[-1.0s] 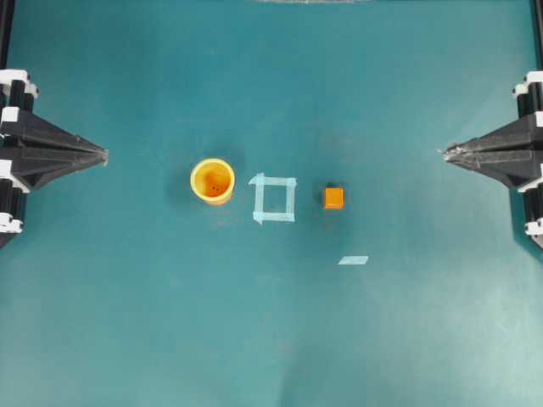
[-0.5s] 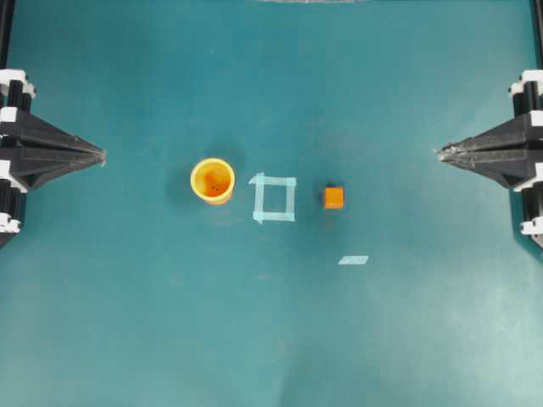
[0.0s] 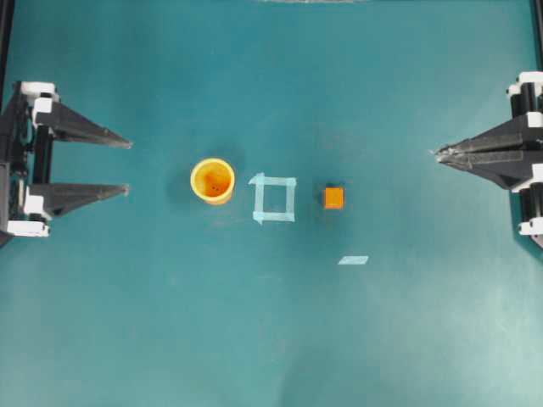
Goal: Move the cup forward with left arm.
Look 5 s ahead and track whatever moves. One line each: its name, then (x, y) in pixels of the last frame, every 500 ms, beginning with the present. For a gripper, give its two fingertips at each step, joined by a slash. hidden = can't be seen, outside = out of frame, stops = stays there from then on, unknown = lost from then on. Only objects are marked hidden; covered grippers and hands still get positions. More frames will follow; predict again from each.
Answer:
orange plastic cup: (212, 181) (212, 181) (212, 181) (212, 181) (213, 181) (220, 179) (223, 187) (226, 198) (224, 231) (216, 293) (209, 340)
robot's left gripper: (131, 137)/(127, 193) (158, 135)/(156, 197) (158, 139)/(159, 196) (186, 155)/(187, 208) (206, 162)/(207, 212) (227, 153)/(229, 203) (230, 159)/(232, 201) (232, 178)/(230, 221) (232, 211)/(226, 256) (226, 270)/(211, 315) (225, 330)/(202, 375)
robot's right gripper: (453, 165)/(451, 143) (453, 164)/(451, 143) (454, 163)/(452, 142) (457, 161)/(455, 139) (463, 159)/(461, 136) stops

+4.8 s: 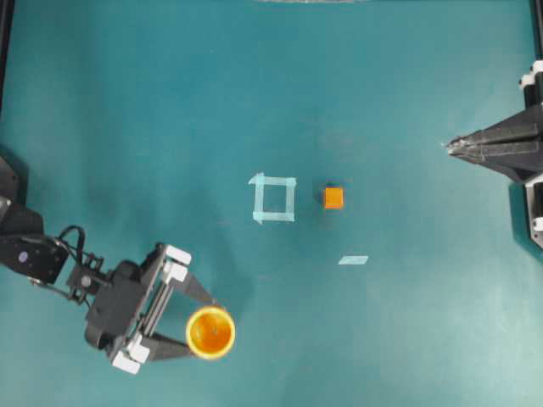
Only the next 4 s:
orange plastic cup: (210, 332) (205, 355) (200, 377) (197, 390) stops
robot's left gripper: (225, 310)/(205, 355) (216, 353)/(190, 397) (216, 371)/outside stops

